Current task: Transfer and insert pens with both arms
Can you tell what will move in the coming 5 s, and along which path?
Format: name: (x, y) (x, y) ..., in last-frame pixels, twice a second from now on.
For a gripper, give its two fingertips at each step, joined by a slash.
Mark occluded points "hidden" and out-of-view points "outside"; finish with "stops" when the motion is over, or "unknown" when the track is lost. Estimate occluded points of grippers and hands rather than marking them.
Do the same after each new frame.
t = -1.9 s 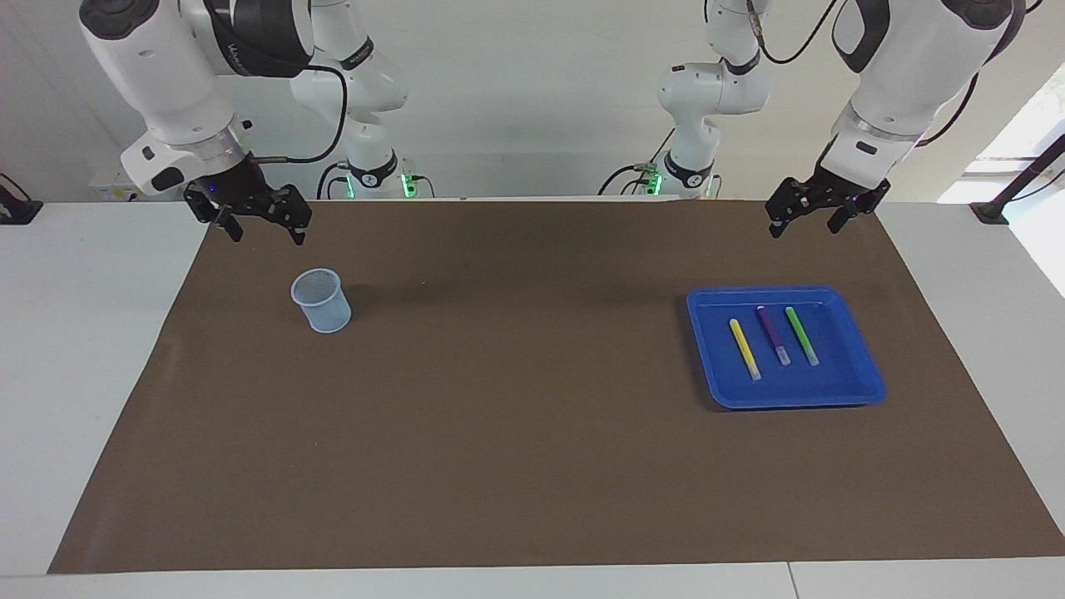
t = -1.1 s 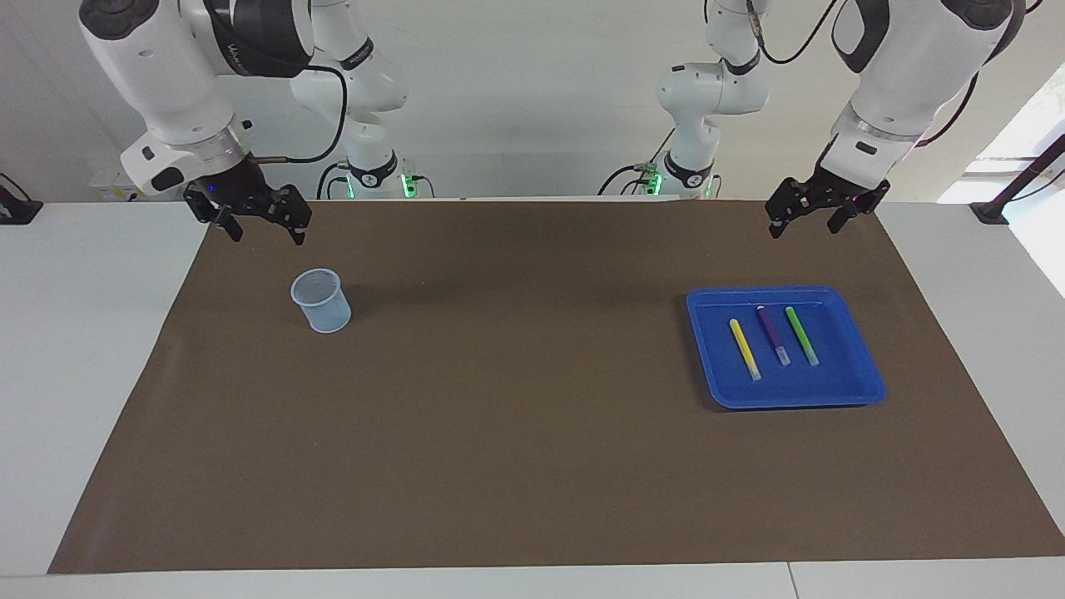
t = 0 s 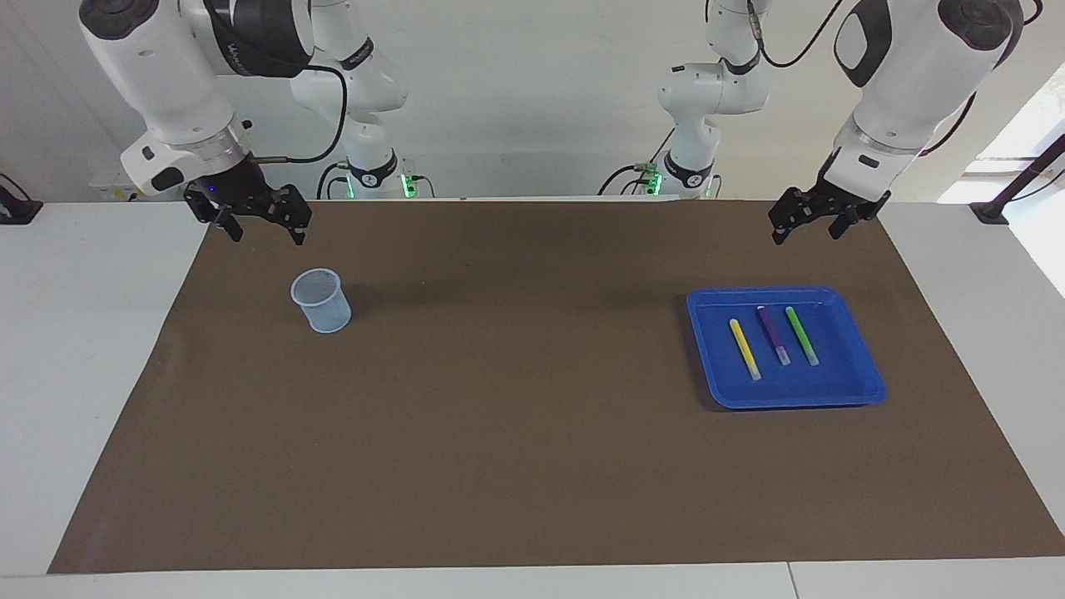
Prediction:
green pen: (802, 336) (802, 336) (802, 336) (802, 336) (802, 336) (802, 336) (803, 336) (813, 326) (781, 295) (690, 239) (584, 211)
robot's left gripper: (776, 239)/(828, 234) (806, 279)/(854, 275) (805, 322)/(848, 319) (796, 329)/(829, 327) (791, 340)/(821, 338) (793, 343)/(813, 342) (800, 344)/(807, 343) (809, 336)/(817, 335) (786, 307)/(794, 305) (694, 249)/(698, 243) (590, 222)/(591, 214)

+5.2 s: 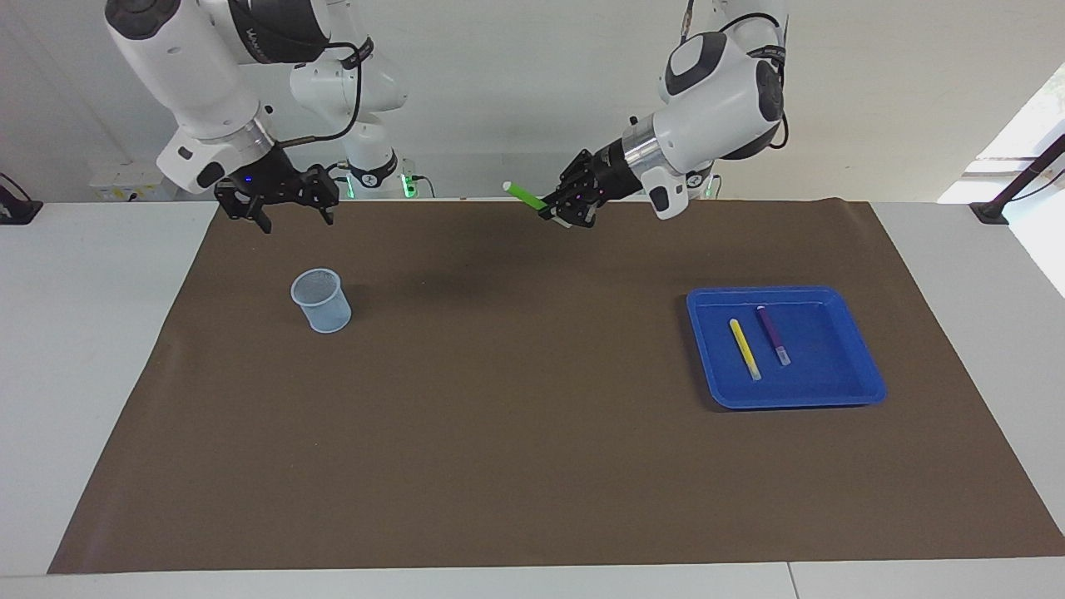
green pen: (536, 203) (514, 197) (509, 200) (506, 200) (505, 200) (503, 200) (502, 200) (476, 201) (406, 223) (319, 257) (302, 272)
robot's left gripper: (542, 216)/(543, 208) (520, 209)/(520, 201) (510, 211)/(509, 204) (509, 210)/(508, 202) (506, 210)/(505, 202) (506, 210)/(505, 202) (505, 210)/(504, 202) (512, 223)/(507, 192) (566, 257)/(550, 213) (662, 297)/(630, 254) (729, 312)/(697, 274)
robot's right gripper: (276, 228)/(333, 219) (357, 211)/(403, 199) (421, 200)/(466, 191) (452, 197)/(497, 188) (463, 190)/(504, 183) (472, 191)/(501, 186) (486, 189)/(495, 188) (476, 189)/(486, 187) (316, 210)/(327, 207) (285, 252)/(296, 249) (296, 260)/(306, 257)

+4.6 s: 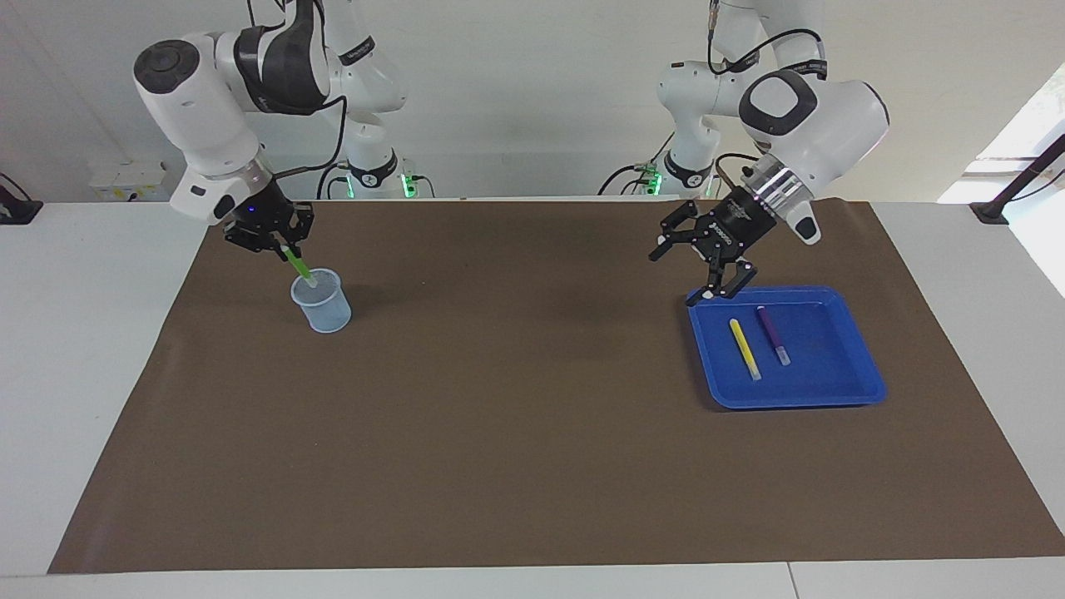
green pen: (299, 265) (303, 274) (307, 284) (317, 292) stops
purple pen: (772, 334) (772, 334) (772, 334) (772, 334) (772, 334) (772, 334) (772, 334) (773, 334) (778, 333) (769, 314) (719, 268)
robot's left gripper: (682, 303)/(648, 261) (735, 312)/(706, 275) (762, 328)/(749, 296) (764, 341)/(785, 321) (772, 354)/(815, 349) (762, 358)/(798, 359) (761, 349)/(793, 351) (772, 348)/(781, 349) (774, 347)/(782, 347) (777, 337)/(785, 336) (721, 284)/(728, 280)
robot's right gripper: (287, 257)/(298, 254) (293, 263)/(303, 260) (284, 271)/(308, 265) (271, 222)/(324, 202) (300, 177)/(348, 153) (340, 182)/(374, 164) (433, 192)/(468, 177) (470, 199)/(502, 189) (487, 196)/(519, 186) (487, 197)/(525, 187) (496, 192)/(530, 185)

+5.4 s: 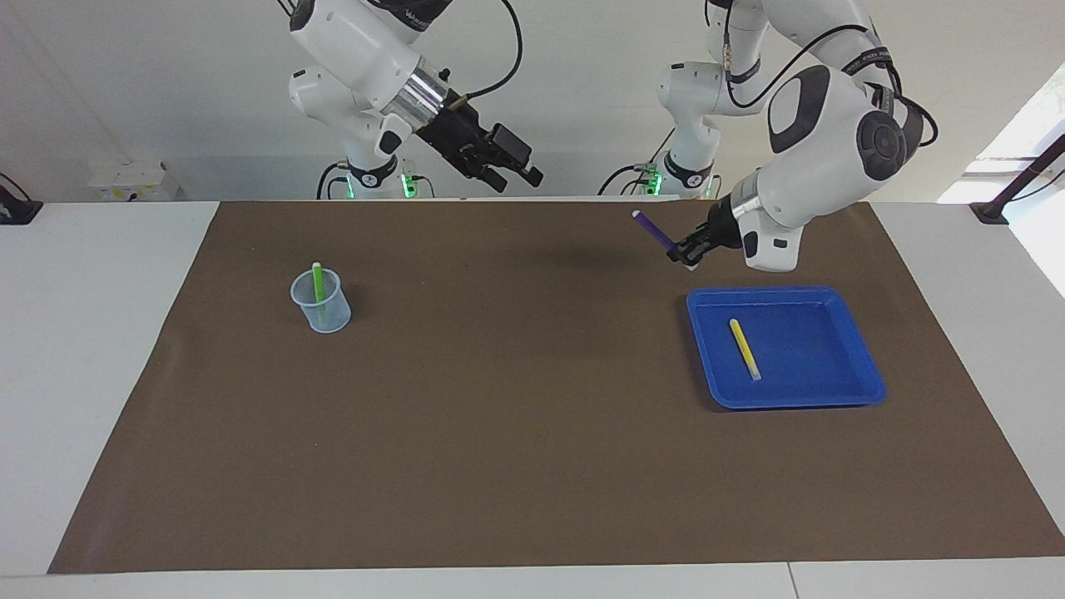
purple pen: (664, 240) (614, 205) (590, 198) (589, 199) (585, 200) (584, 200) (582, 201) (574, 204) (511, 208) (403, 226) (313, 258)
robot's left gripper: (650, 241)/(654, 235) (617, 218)/(618, 211) (599, 213)/(599, 205) (598, 216)/(597, 207) (594, 216)/(593, 208) (594, 215)/(593, 207) (593, 216)/(593, 208) (594, 219)/(589, 184) (619, 238)/(617, 200) (651, 248)/(669, 220) (698, 266)/(732, 251)
robot's right gripper: (514, 185)/(547, 181) (526, 182)/(561, 175) (547, 179)/(584, 170) (551, 184)/(583, 176) (552, 191)/(581, 184) (560, 193)/(577, 189) (564, 194)/(571, 192) (560, 196)/(568, 194) (496, 201)/(505, 198) (393, 210)/(403, 207) (285, 256)/(296, 252)

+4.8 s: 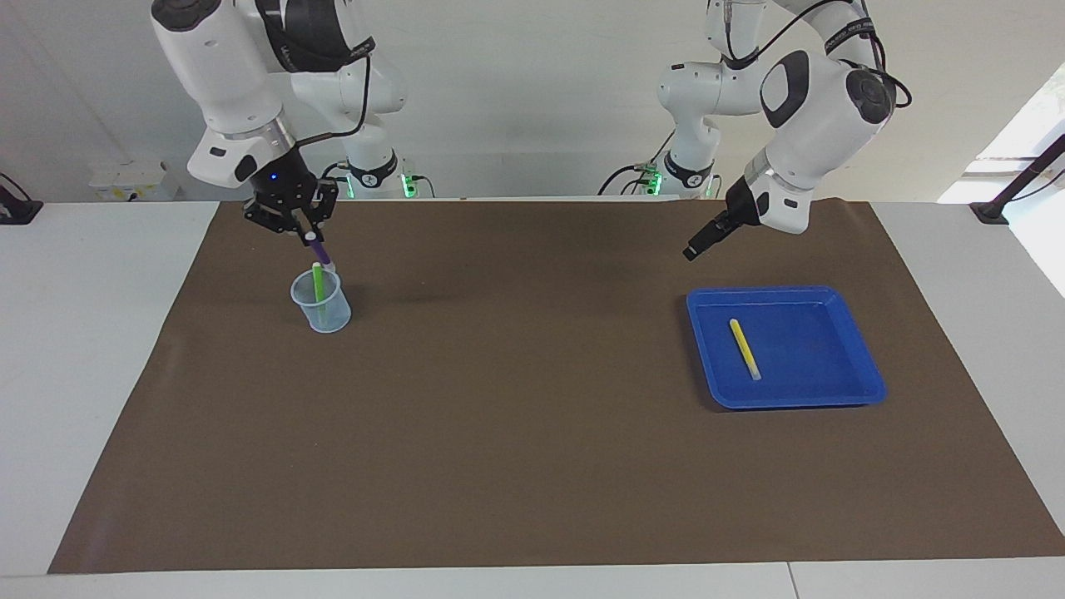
purple pen: (319, 251) (301, 269) (307, 276) (321, 300) stops
yellow pen: (745, 349) (745, 349) (745, 349) (745, 349) (745, 349) (745, 349) (746, 349) (742, 333) (700, 275) (658, 226) (609, 201)
robot's left gripper: (686, 256)/(713, 236) (713, 290)/(754, 282) (716, 322)/(758, 320) (715, 341)/(751, 340) (721, 352)/(754, 351) (727, 354)/(750, 354) (740, 355)/(748, 355) (741, 343)/(749, 342) (706, 287)/(712, 283) (657, 229)/(659, 222) (600, 210)/(600, 203)
robot's right gripper: (309, 242)/(320, 239) (286, 260)/(296, 257) (296, 261)/(306, 258) (276, 267)/(318, 252) (263, 215)/(321, 195) (326, 180)/(381, 159) (420, 180)/(459, 166) (495, 175)/(531, 163) (530, 177)/(566, 166) (534, 178)/(569, 167) (554, 178)/(589, 165)

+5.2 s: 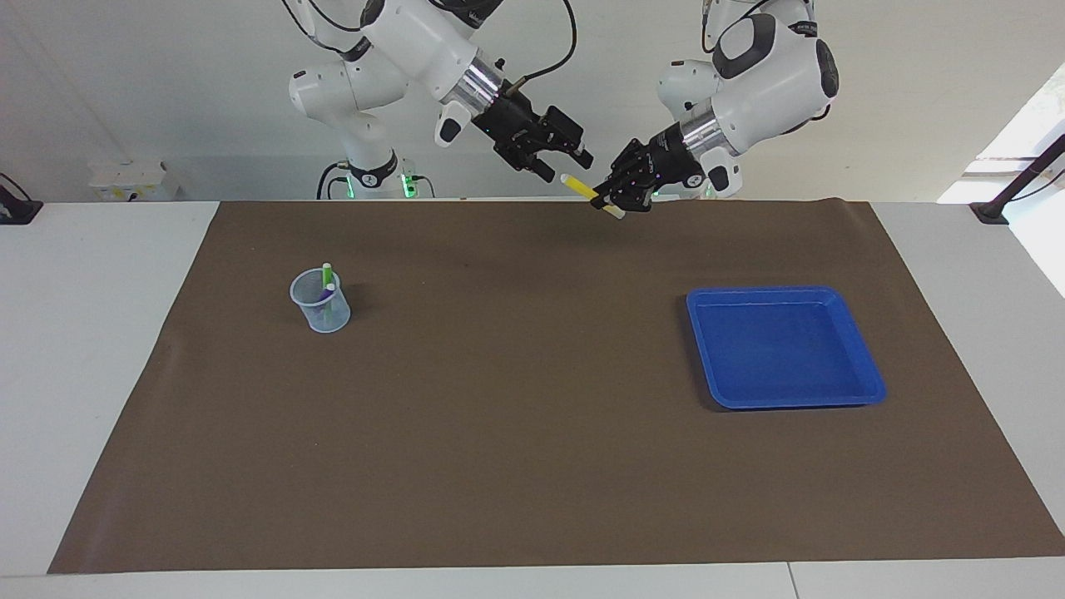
yellow pen: (592, 196) (591, 195) (588, 193) (587, 194) (552, 197) (444, 211) (334, 243) (302, 275) (316, 301) stops
robot's left gripper: (594, 205)/(594, 198) (594, 204)/(593, 196) (589, 202)/(589, 195) (589, 203)/(589, 195) (596, 213)/(592, 177) (602, 218)/(596, 176) (606, 222)/(598, 181) (625, 235)/(625, 203) (688, 245)/(713, 224) (761, 224)/(814, 216) (774, 204)/(831, 203)
robot's right gripper: (554, 180)/(589, 167) (556, 185)/(588, 173) (569, 185)/(582, 181) (571, 186)/(578, 183) (552, 189)/(560, 187) (431, 194)/(441, 191) (300, 243)/(311, 239) (296, 263)/(306, 260) (286, 271)/(307, 264) (255, 262)/(309, 244) (222, 221)/(284, 213)

